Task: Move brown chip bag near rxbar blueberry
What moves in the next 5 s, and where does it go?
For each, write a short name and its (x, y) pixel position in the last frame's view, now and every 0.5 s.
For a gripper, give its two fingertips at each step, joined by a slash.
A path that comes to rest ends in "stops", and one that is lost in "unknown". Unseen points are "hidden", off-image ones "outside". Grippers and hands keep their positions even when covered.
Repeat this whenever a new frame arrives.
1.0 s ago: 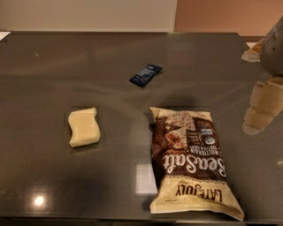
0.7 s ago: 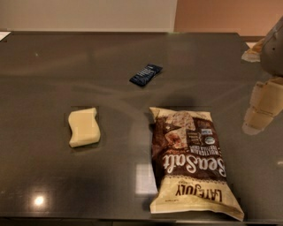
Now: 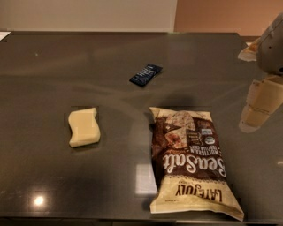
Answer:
brown chip bag: (191, 162) (191, 162) (191, 162) (191, 162) (191, 162) (191, 162) (192, 159) (191, 151) (189, 135) (183, 113) (178, 97)
robot gripper: (247, 129)/(240, 57) (227, 132)/(219, 67) (208, 135)/(199, 77) (198, 141)/(188, 85) (195, 147)/(183, 93) (191, 148)/(180, 112) (189, 138)/(181, 123) (188, 124)/(184, 117) (187, 104)/(183, 97) (182, 85)/(179, 78) (179, 71)/(176, 65)

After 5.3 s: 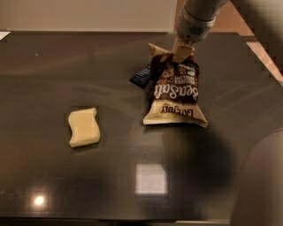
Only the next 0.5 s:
brown chip bag: (174, 87) (176, 80)
robot gripper: (177, 62)/(174, 56) (180, 57)/(177, 50)

